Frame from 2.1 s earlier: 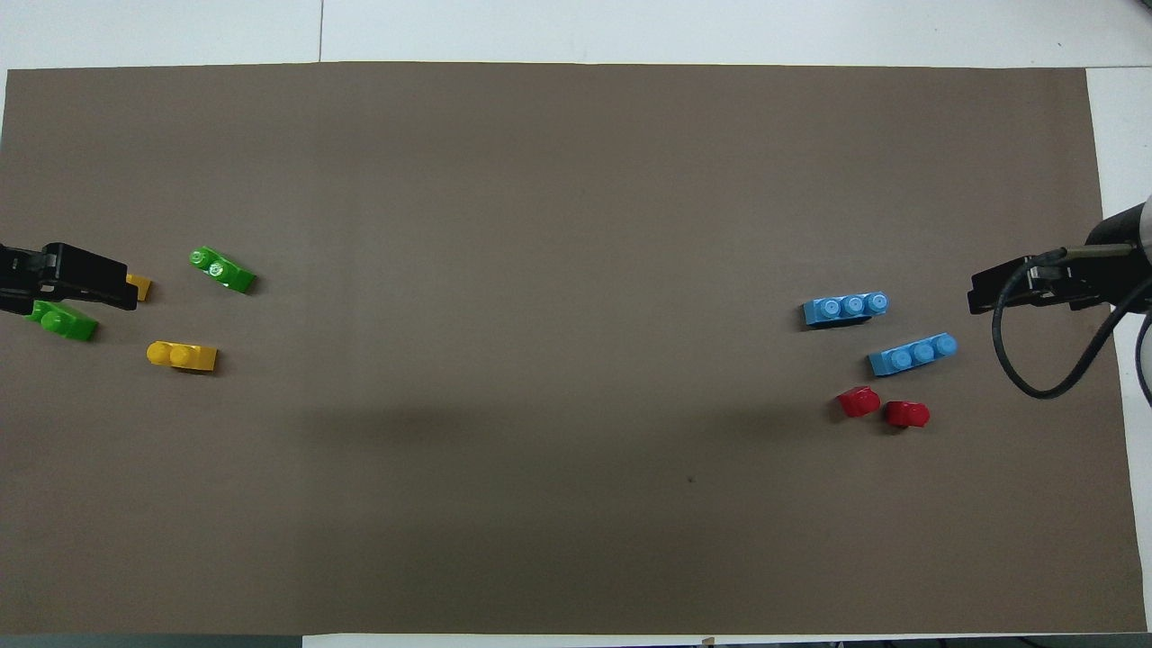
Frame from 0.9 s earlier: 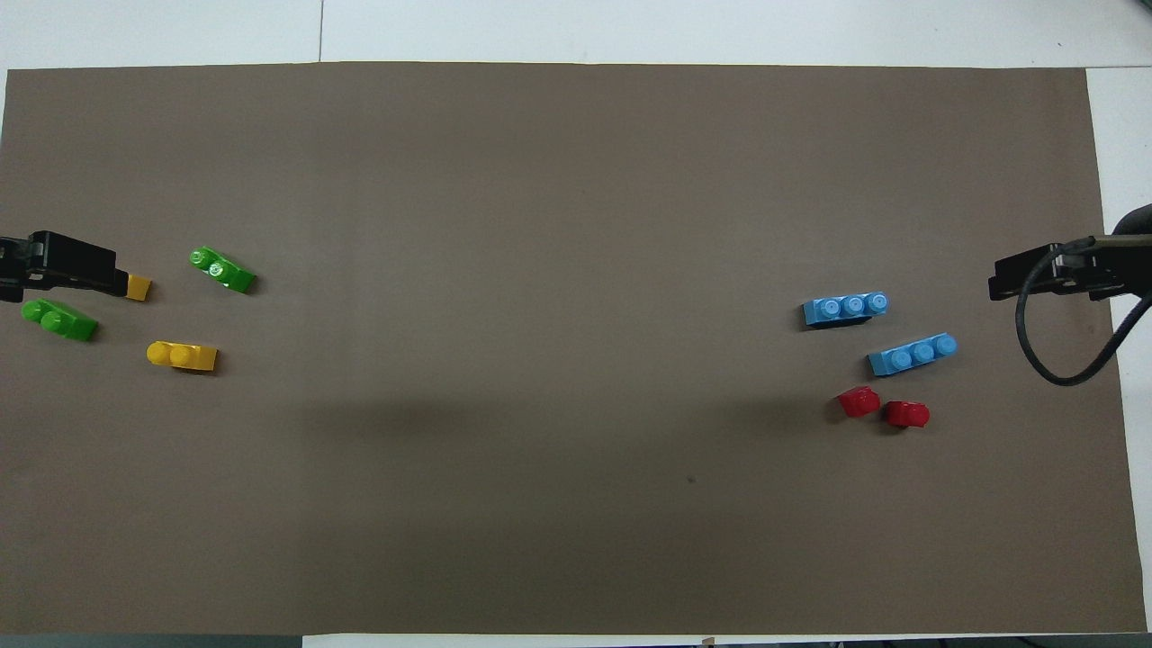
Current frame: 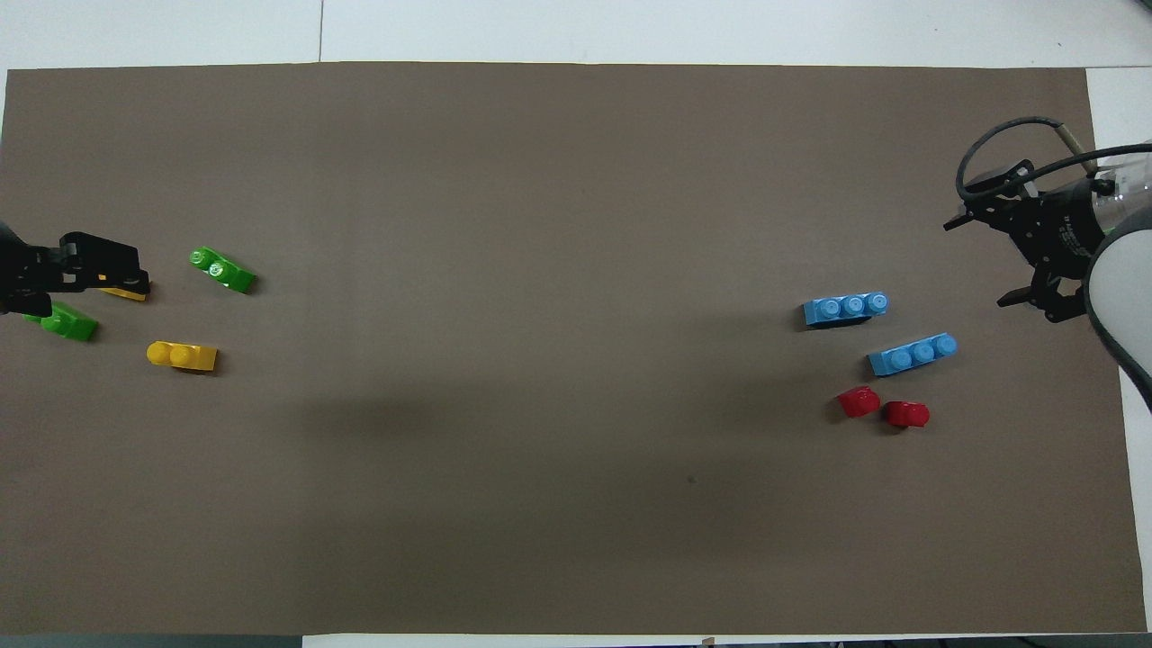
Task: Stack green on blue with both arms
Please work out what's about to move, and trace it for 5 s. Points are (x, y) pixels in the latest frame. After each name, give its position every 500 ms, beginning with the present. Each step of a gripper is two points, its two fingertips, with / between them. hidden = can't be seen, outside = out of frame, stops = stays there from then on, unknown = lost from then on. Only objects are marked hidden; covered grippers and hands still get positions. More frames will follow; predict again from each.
long blue toy brick: (846, 310) (846, 310) (846, 310) (846, 310) (846, 310) (846, 310) (846, 310) (846, 310) (864, 301) (813, 249) (656, 257)
robot's left gripper: (137, 282)/(44, 304) (164, 266)/(89, 308) (186, 236)/(133, 290) (196, 224)/(158, 280) (214, 226)/(183, 283) (223, 234)/(188, 288) (225, 233)/(191, 286) (223, 233)/(187, 285) (224, 239)/(197, 279) (219, 248)/(206, 267) (214, 243)/(200, 262)
robot's right gripper: (1002, 295)/(952, 225) (944, 301)/(917, 230) (908, 310)/(890, 243) (897, 316)/(879, 251) (888, 326)/(871, 264) (882, 333)/(865, 272) (875, 337)/(861, 276) (870, 334)/(858, 285) (881, 308)/(875, 285) (833, 258)/(827, 233) (671, 271)/(669, 245)

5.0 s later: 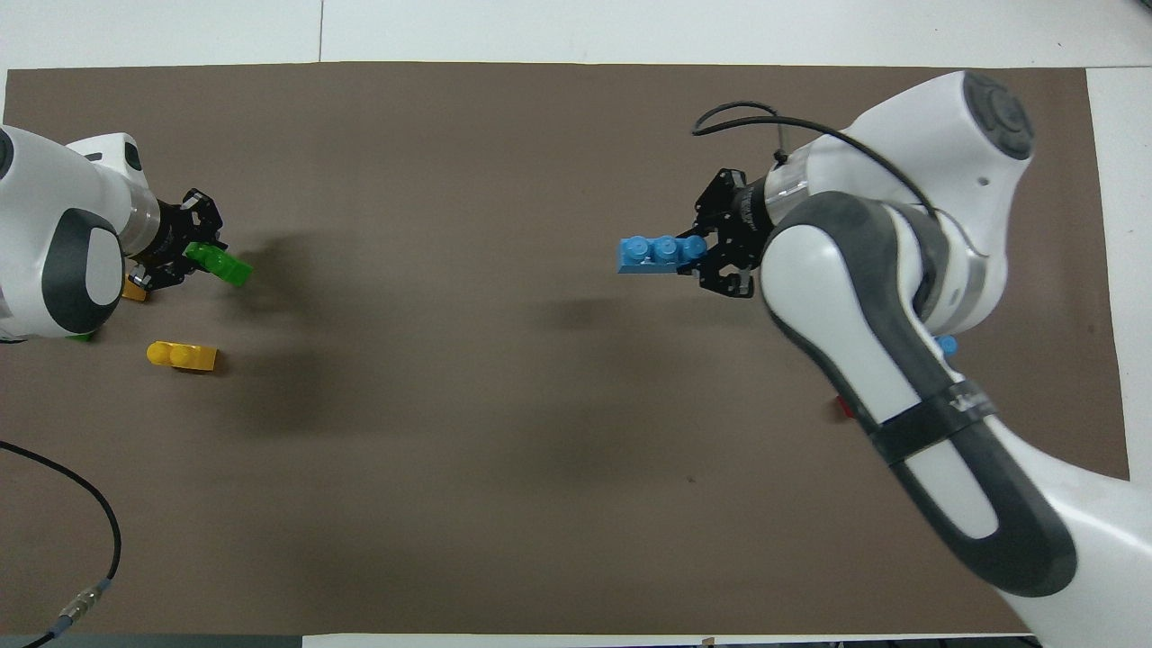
green toy brick: (218, 263) (234, 258) (332, 279) (422, 312) (472, 346) (501, 365) (511, 367) (517, 364) (518, 358) stops
long blue toy brick: (662, 254) (573, 296) (535, 332) (528, 345) (527, 355) stops
robot's left gripper: (216, 243)/(202, 263) (225, 241)/(214, 265) (314, 260)/(308, 287) (404, 297)/(401, 324) (458, 331)/(456, 357) (484, 347)/(484, 373) (494, 348)/(493, 372) (501, 347)/(501, 371) (502, 342)/(502, 366) (501, 338)/(501, 361) (494, 318)/(493, 376)
robot's right gripper: (682, 269)/(680, 243) (593, 311)/(593, 286) (554, 349)/(555, 324) (549, 359)/(550, 335) (547, 367)/(549, 344) (552, 366)/(553, 343) stops

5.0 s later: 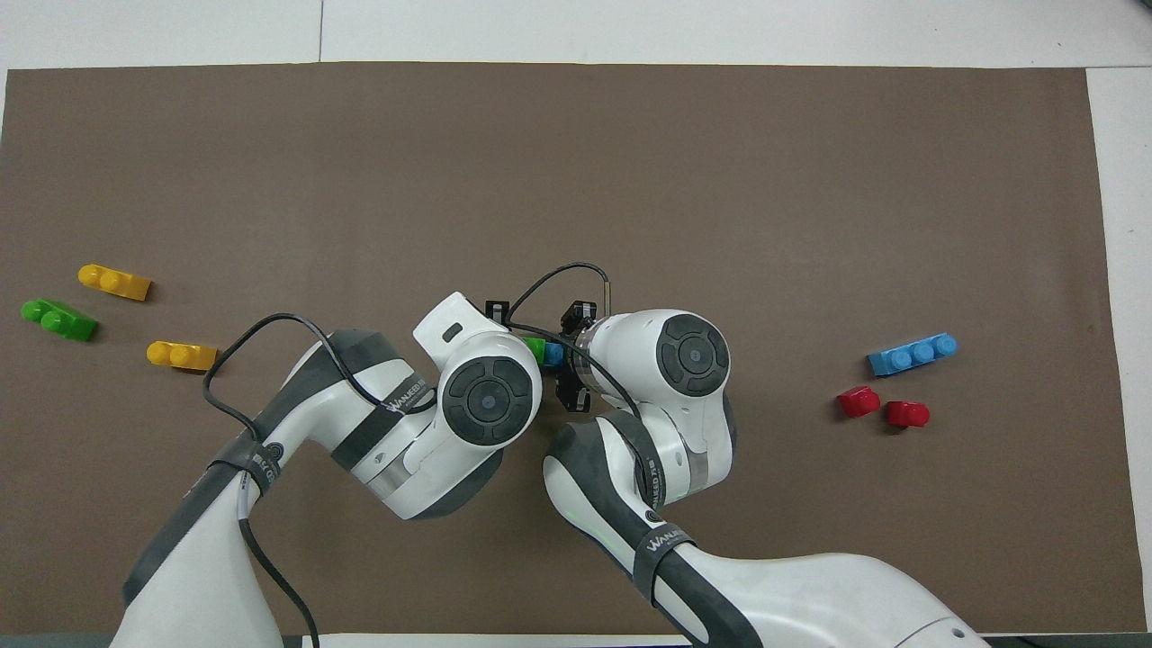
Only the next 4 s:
robot's left gripper: (496, 322)/(495, 377) (445, 283)/(448, 349) (380, 269)/(373, 336) (331, 272)/(301, 334) (268, 272)/(211, 320) (223, 272)/(147, 305) (192, 294)/(104, 313) (159, 331)/(62, 336) (146, 297)/(47, 296)
robot's right gripper: (554, 369)/(556, 342) (571, 381)/(576, 324) (647, 353)/(646, 296) (776, 325)/(749, 262) (883, 319)/(831, 266) (984, 321)/(904, 296) (1050, 308)/(959, 310) (1069, 303)/(974, 305) (1074, 304)/(980, 303)

